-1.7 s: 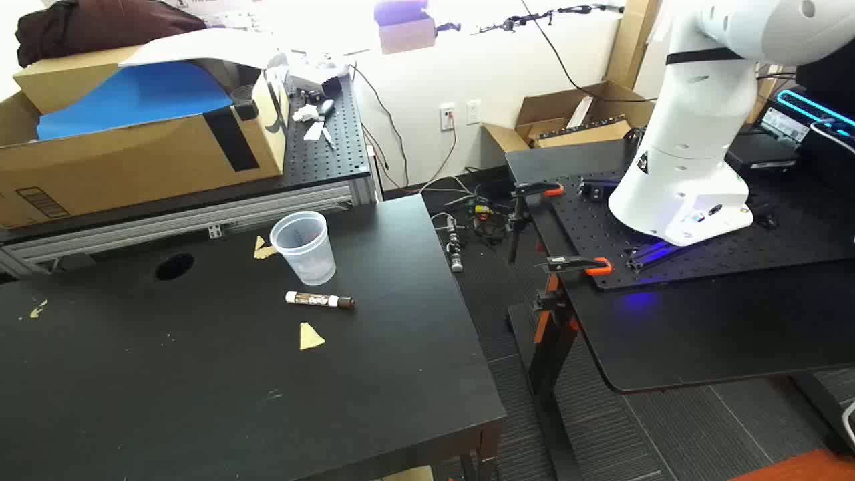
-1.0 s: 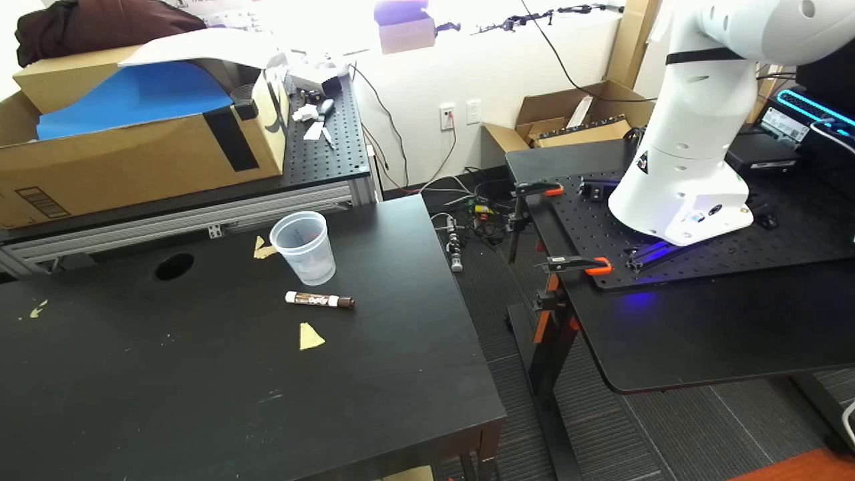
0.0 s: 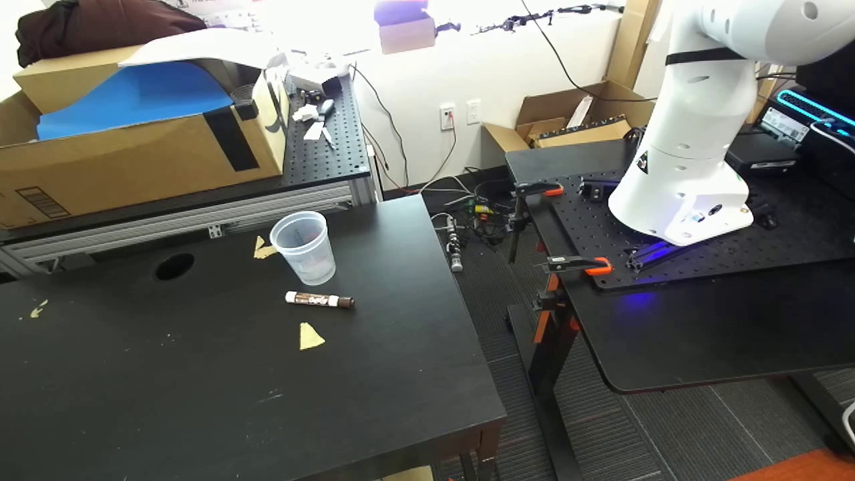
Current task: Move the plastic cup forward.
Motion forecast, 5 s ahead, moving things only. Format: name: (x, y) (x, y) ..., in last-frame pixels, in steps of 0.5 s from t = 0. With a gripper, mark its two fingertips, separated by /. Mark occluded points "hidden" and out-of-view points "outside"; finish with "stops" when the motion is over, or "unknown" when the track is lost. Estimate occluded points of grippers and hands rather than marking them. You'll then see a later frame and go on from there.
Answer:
gripper: outside outside (434, 22)/(430, 34) (404, 68)/(397, 82) (386, 103)/(376, 122) (375, 127)/(359, 149) (378, 147)/(361, 171) (350, 140)/(328, 164) (338, 142)/(312, 167) (344, 163)/(320, 191) (348, 172)/(325, 201)

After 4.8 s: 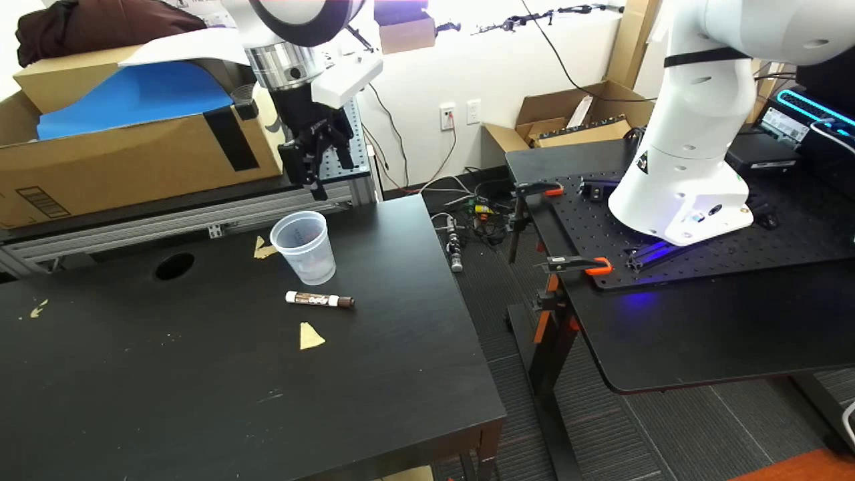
clear plastic cup: (305, 247) (305, 247) (305, 247) (305, 247) (305, 247) (303, 247) (299, 244) (292, 241) (285, 239) (264, 219) (291, 232)
gripper: (346, 169)/(322, 198) (348, 172)/(325, 202) (341, 169)/(318, 199) (342, 175)/(320, 206) (334, 187)/(313, 217) (320, 193)/(299, 224) (315, 205)/(300, 228) (304, 217)/(301, 222) (294, 216)/(292, 218) (274, 194)/(272, 196) (294, 206)/(293, 209)

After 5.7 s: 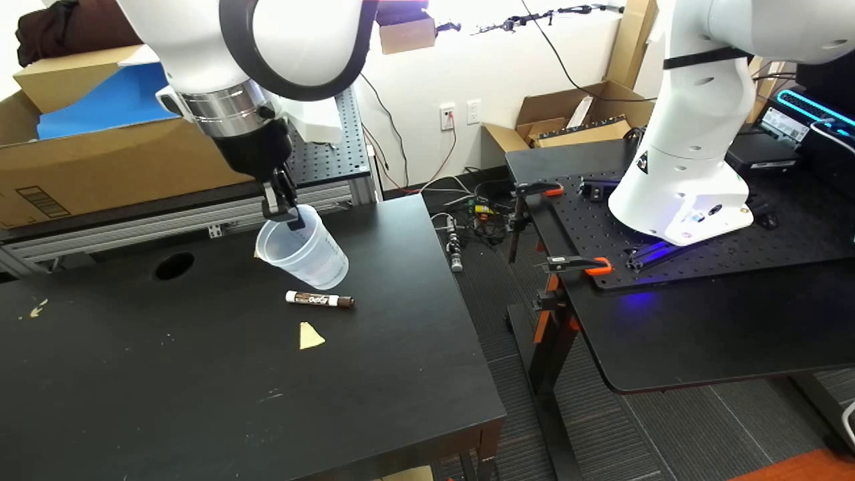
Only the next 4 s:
clear plastic cup: (302, 247) (314, 274) (325, 301) (341, 322) (350, 326) (343, 329) stops
gripper: (296, 224)/(296, 226) (295, 239)/(297, 242) (305, 273)/(307, 276) (323, 313)/(326, 315) (317, 308)/(332, 324) (303, 287)/(334, 325) (294, 253)/(316, 300) (284, 187)/(285, 238) (303, 140)/(295, 185)

